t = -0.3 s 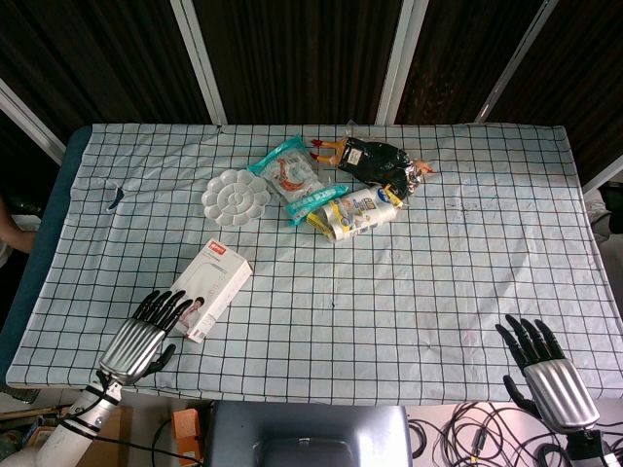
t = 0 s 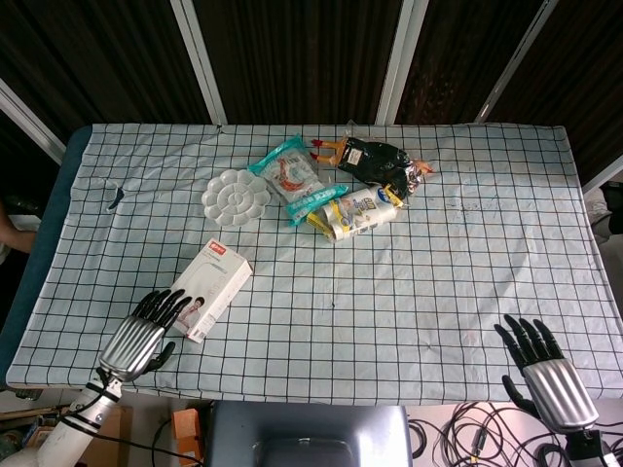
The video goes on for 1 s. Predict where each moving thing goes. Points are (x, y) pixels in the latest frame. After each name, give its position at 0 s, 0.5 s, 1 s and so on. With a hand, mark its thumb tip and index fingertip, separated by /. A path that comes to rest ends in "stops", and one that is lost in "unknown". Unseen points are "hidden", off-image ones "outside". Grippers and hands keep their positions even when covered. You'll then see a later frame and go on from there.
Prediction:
left robot hand: (172, 342)/(190, 298) (169, 326)/(190, 295) (174, 329)/(202, 301)

